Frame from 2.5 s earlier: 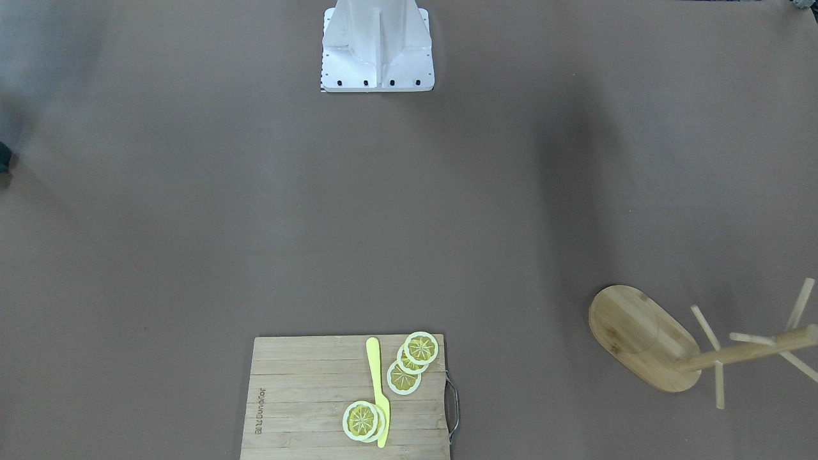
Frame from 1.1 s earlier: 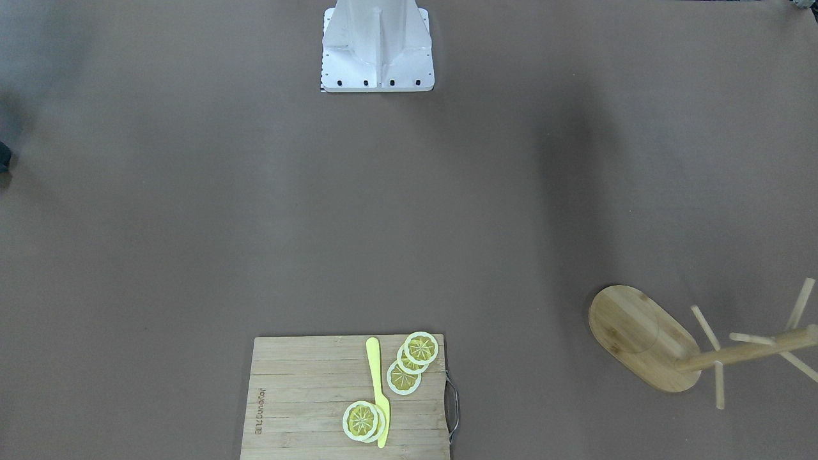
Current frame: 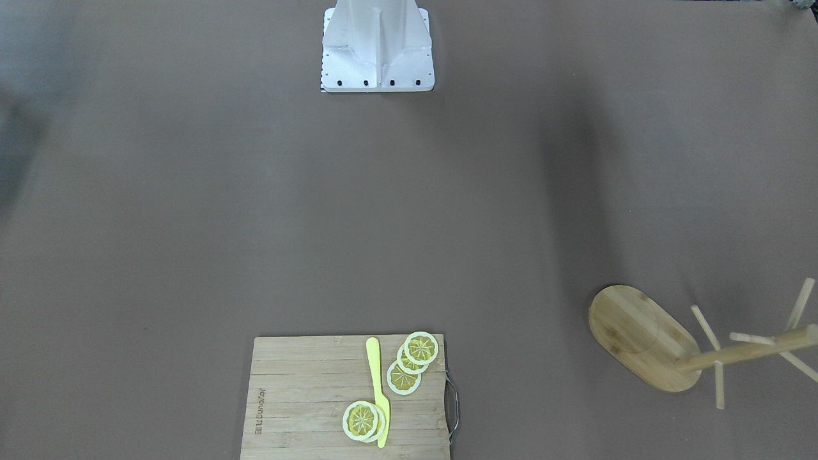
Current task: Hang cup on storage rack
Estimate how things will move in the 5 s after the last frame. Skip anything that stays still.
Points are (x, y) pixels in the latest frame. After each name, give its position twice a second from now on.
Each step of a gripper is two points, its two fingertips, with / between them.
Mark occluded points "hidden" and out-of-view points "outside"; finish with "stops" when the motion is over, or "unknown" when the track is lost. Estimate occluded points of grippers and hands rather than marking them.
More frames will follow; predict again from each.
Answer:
blue mug with yellow interior: hidden hidden (150, 238) (251, 213) (344, 210) (380, 219) (386, 219) (392, 220) stops
robot's left gripper: outside outside outside outside outside outside outside outside outside outside (805, 96)/(743, 63)
robot's right gripper: outside outside (44, 243)/(42, 244) (240, 210)/(238, 211) (316, 203)/(314, 204) (363, 225)/(361, 226) (370, 221)/(369, 222) (375, 216)/(367, 220) (390, 192)/(350, 213) (324, 193)/(268, 214) (172, 232)/(107, 238)

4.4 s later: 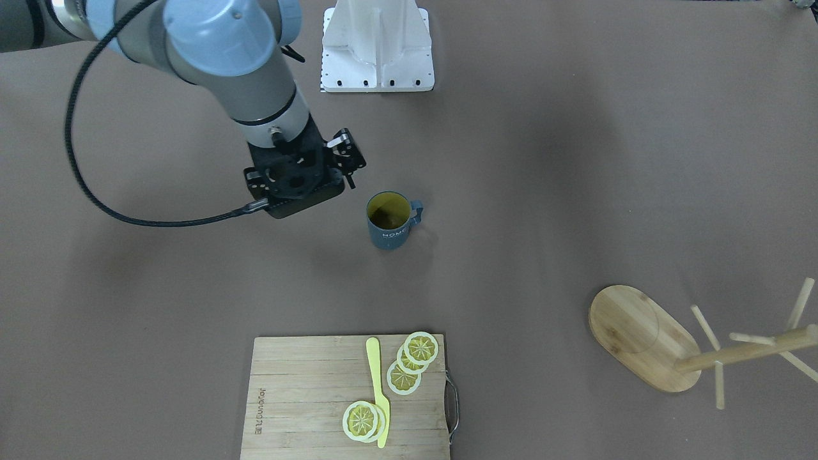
blue mug with yellow interior: (392, 220) (392, 220) (392, 220) (392, 220) (392, 220) (392, 220) (392, 220) (392, 220) (391, 212) (390, 204) (440, 214)
robot's left gripper: outside outside/(776, 59) (690, 163)/(638, 121) (572, 224)/(530, 187) (485, 227)/(451, 193) (448, 214)/(418, 180) (433, 225)/(402, 192) (422, 219)/(397, 191) (403, 203)/(395, 193) (409, 189)/(401, 180) (446, 184)/(439, 174)
robot's right gripper: (349, 187)/(295, 210) (210, 223)/(147, 231) (40, 255)/outside outside outside outside outside outside outside outside outside

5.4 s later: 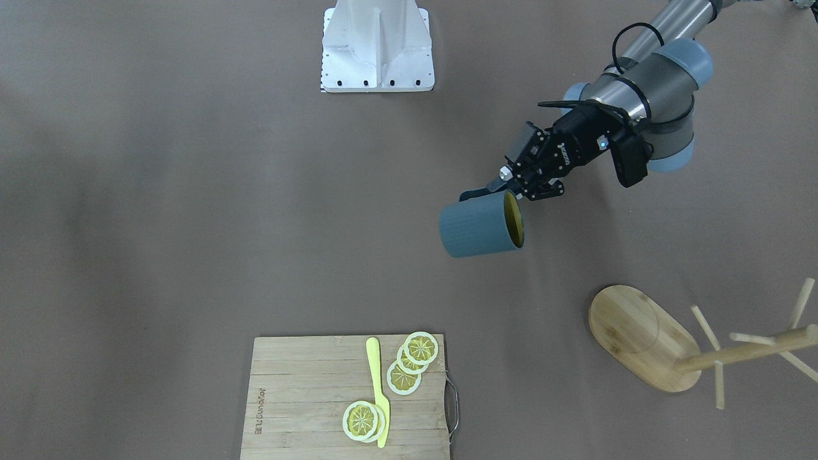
blue mug with yellow interior: (482, 224) (544, 263) (594, 292) (617, 295) (628, 291) (639, 287) (650, 284) (673, 295) (695, 306) (705, 316) (711, 326)
robot's left gripper: (492, 201)/(488, 192) (562, 247)/(559, 241) (594, 263)/(593, 259) (615, 265)/(619, 264) (666, 277)/(678, 278) (660, 264)/(675, 264) (645, 250)/(659, 249) (677, 260)/(694, 259) (685, 267)/(702, 267) (693, 279)/(710, 278) (687, 285)/(704, 285)
robot's right gripper: outside outside outside outside (3, 226)/outside (13, 222)/outside (14, 222)/outside (17, 220)/outside (20, 220)/outside stops

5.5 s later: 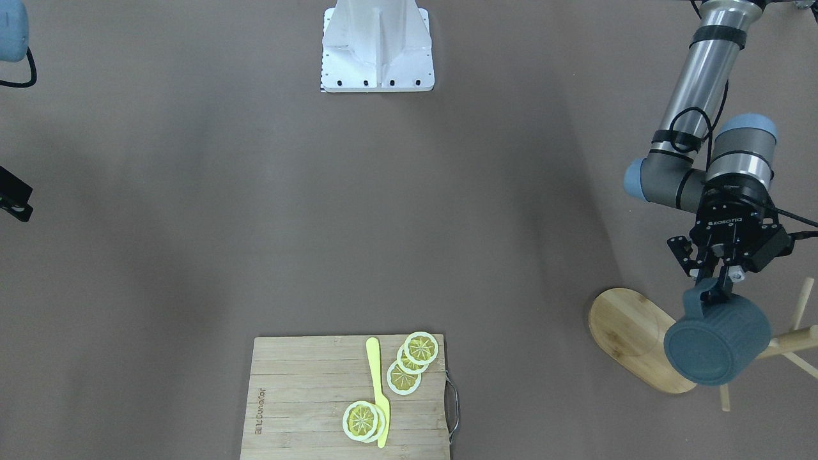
blue mug with yellow interior: (717, 336) (721, 338) (723, 338) (724, 337) (729, 336) (734, 336) (739, 335) (737, 338) (735, 341) stops
robot's left gripper: (701, 298)/(719, 297) (709, 304)/(726, 303) (708, 303)/(724, 303) (709, 303)/(725, 303) (714, 302)/(730, 302) (718, 301)/(734, 301) (723, 301)/(740, 300) (722, 300)/(740, 300) (706, 296)/(762, 296) (706, 285)/(771, 283) (730, 219)/(808, 208)
robot's right gripper: (26, 216)/outside (35, 214)/outside (46, 209)/outside (50, 208)/outside (52, 207)/outside (53, 206)/outside stops

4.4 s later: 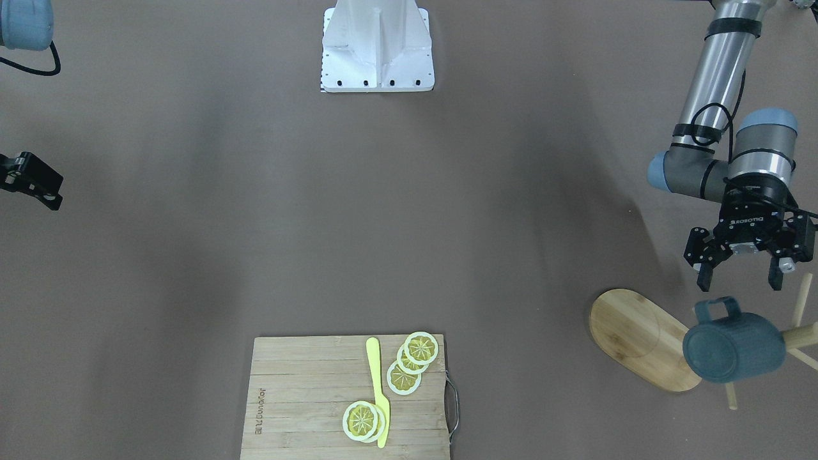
robot's left gripper: (704, 291)/(768, 289) (723, 237)/(799, 228) (771, 159)/outside outside outside outside outside outside outside outside outside
robot's right gripper: (56, 205)/outside (57, 204)/outside (58, 202)/outside (5, 204)/outside outside outside stops

